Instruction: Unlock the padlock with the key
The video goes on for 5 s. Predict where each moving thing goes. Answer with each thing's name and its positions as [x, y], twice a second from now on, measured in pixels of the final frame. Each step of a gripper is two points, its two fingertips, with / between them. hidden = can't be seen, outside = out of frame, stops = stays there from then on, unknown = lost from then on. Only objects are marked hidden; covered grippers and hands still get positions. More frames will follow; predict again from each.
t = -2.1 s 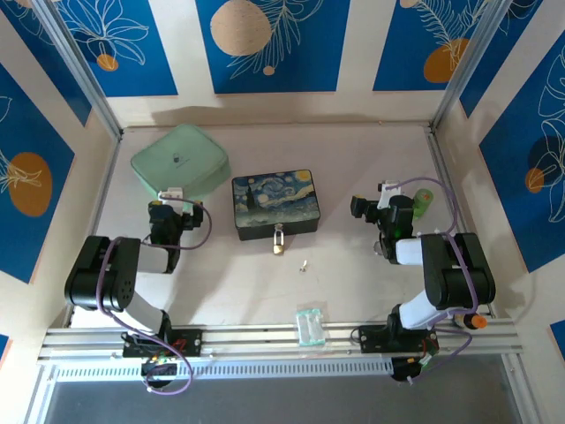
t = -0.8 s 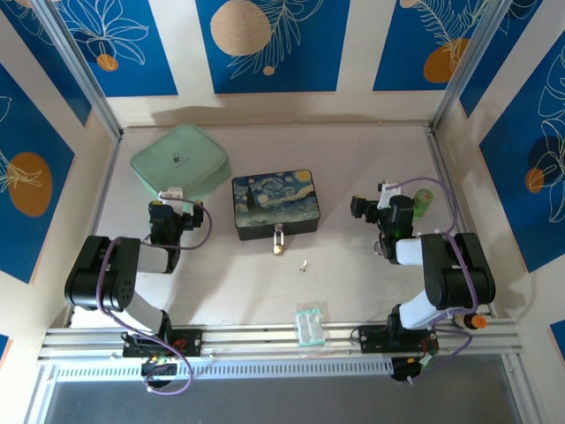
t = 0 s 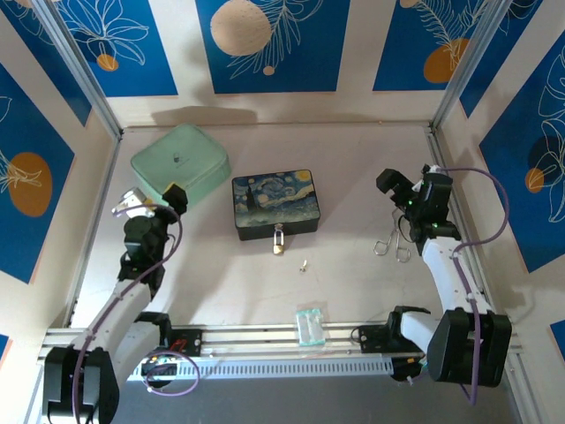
small metal key: [304, 266] [304, 266] [304, 266] hidden hidden hidden hidden hidden [306, 258] [279, 250] hidden
robot's left gripper: [151, 200]/[174, 185] [189, 222]/[207, 204] [196, 251]/[218, 232] [199, 254]/[217, 235] [204, 250]/[224, 232] [224, 248]/[247, 233] [225, 249]/[249, 233] [242, 242]/[263, 233] [262, 247]/[279, 234] [276, 253]/[281, 227] [273, 251]/[274, 225]
robot's right gripper: [384, 176]/[407, 194] [337, 206]/[358, 216] [305, 255]/[327, 257] [300, 264]/[315, 265] [302, 269]/[312, 269] [305, 270]/[313, 269] [311, 269]/[312, 269] [319, 263]/[319, 263] [308, 258]/[308, 257] [280, 248]/[280, 248] [263, 248]/[264, 248]

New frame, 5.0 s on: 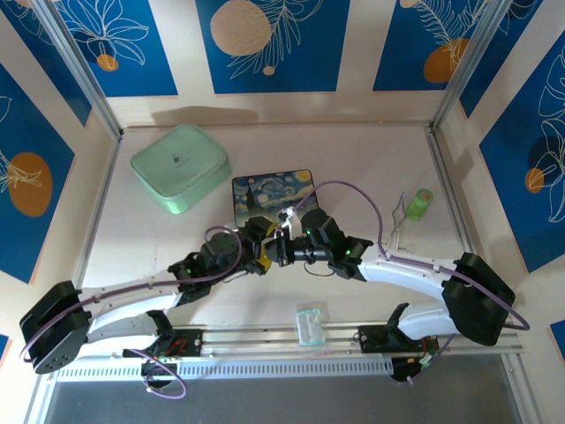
small metal key: hidden hidden [267, 250] hidden hidden [261, 224] [262, 222] [261, 221] [261, 219] [265, 221] [272, 226]
robot's left gripper: [273, 251]/[274, 225] [268, 246]/[269, 233] [264, 240]/[264, 240] [263, 229]/[263, 229] [256, 218]/[256, 217] [255, 216]/[255, 216] [256, 215]/[257, 215] [256, 214]/[256, 214] [255, 209]/[255, 209] [259, 209]/[259, 209] [259, 209]/[259, 208]
robot's right gripper: [263, 248]/[264, 248] [270, 253]/[270, 252] [272, 253]/[272, 253] [273, 241]/[290, 243] [279, 229]/[305, 237] [306, 229]/[334, 232] [296, 217]/[321, 220] [265, 213]/[272, 219] [262, 218]/[265, 223] [265, 219]/[266, 221] [267, 220]/[267, 220]

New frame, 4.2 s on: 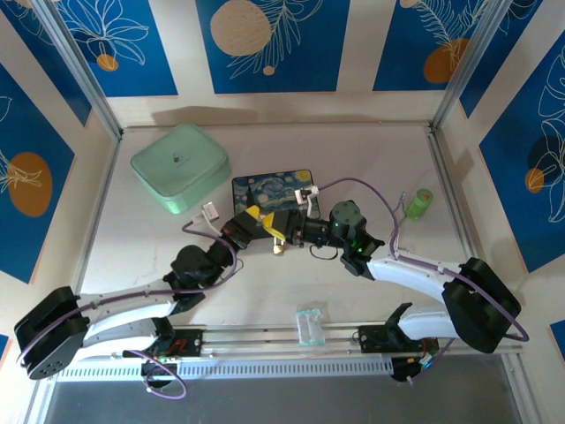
small metal key: [261, 218] [268, 223] [275, 228] [285, 233] [303, 243] [310, 249] [310, 250] [309, 250] [309, 253] [310, 255] [303, 257]
robot's left gripper: [256, 208]/[256, 208] [259, 208]/[259, 208] [252, 213]/[260, 207] [242, 219]/[264, 208] [258, 243]/[277, 242] [268, 242]/[286, 245] [273, 244]/[286, 246] [275, 246]/[286, 246] [277, 244]/[287, 244] [274, 245]/[282, 245] [276, 252]/[284, 250]
robot's right gripper: [264, 220]/[266, 224] [266, 220]/[266, 220] [270, 222]/[271, 222] [290, 234]/[291, 234] [310, 249]/[310, 249] [314, 253]/[314, 253] [313, 253]/[314, 253] [312, 254]/[312, 254] [313, 258]/[313, 258] [312, 259]/[313, 259] [305, 259]/[306, 259]

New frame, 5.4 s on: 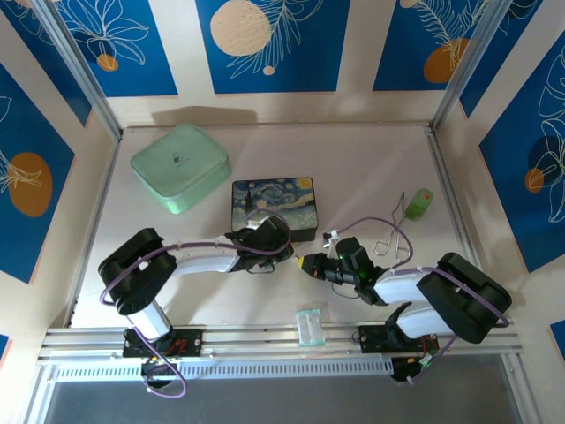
small metal key: [298, 258] [302, 254] [305, 250] [300, 246] [299, 246] [298, 246] stops
Starry Night tin box: [275, 210] [273, 206] [270, 202] [269, 201] stops
robot's left gripper: [281, 253]/[287, 249] [288, 246]/[293, 241] [289, 241]/[294, 236] [290, 240]/[294, 235] stops
robot's right gripper: [301, 261]/[302, 261] [308, 257]/[308, 257] [308, 253]/[308, 253] [303, 248]/[303, 248] [302, 249]/[302, 249] [300, 249]/[300, 249] [300, 247]/[300, 248] [302, 246]/[302, 246] [301, 244]/[301, 245] stops

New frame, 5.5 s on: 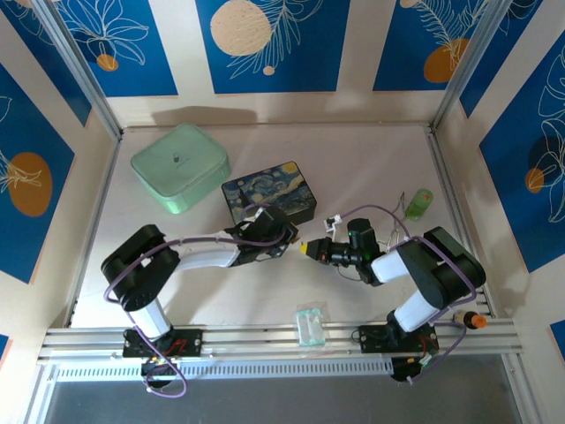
small metal key: [301, 245] [297, 246] [292, 247] [289, 247] [286, 247] [284, 247] [284, 247] [281, 236] [281, 229] [284, 228] [285, 225]
robot's left gripper: [291, 238]/[295, 233] [292, 244]/[301, 232] [273, 248]/[284, 236] [279, 238]/[284, 228] [284, 241]/[285, 236] [281, 240]/[282, 237] [283, 239]/[283, 239] [276, 228]/[276, 228] [277, 222]/[277, 222] [278, 220]/[278, 220] [281, 216]/[281, 216]
robot's right gripper: [302, 248]/[303, 248] [306, 250]/[306, 250] [296, 254]/[296, 254] [290, 255]/[290, 255] [287, 252]/[287, 252] [286, 251]/[286, 251] [286, 250]/[286, 250] [291, 230]/[306, 238] [305, 225]/[330, 233] [307, 225]/[314, 232] [291, 221]/[293, 224]

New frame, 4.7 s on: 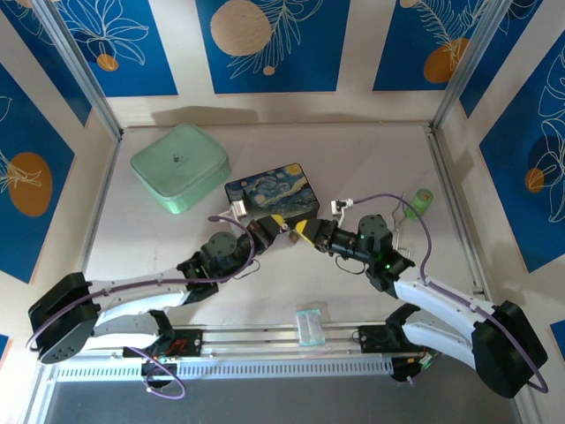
small metal key: [285, 227] [285, 223] [285, 223] [285, 223] [297, 229] [308, 236] [317, 241] [321, 245] [322, 248] [315, 251] [306, 252]
robot's left gripper: [280, 218]/[280, 218] [281, 215]/[281, 215] [282, 215]/[282, 215] [281, 215]/[281, 215] [258, 227]/[275, 211] [262, 240]/[283, 233] [279, 244]/[294, 239] [283, 242]/[295, 236] [292, 237]/[294, 236] [288, 244]/[289, 243] [286, 244]/[287, 243]
robot's right gripper: [298, 225]/[300, 227] [289, 221]/[290, 224] [288, 220]/[288, 221] [287, 221]/[287, 221] [303, 221]/[303, 221] [314, 236]/[315, 236] [320, 240]/[320, 240] [325, 243]/[326, 243] [327, 245]/[327, 245] [317, 249]/[318, 249] [308, 247]/[309, 248]

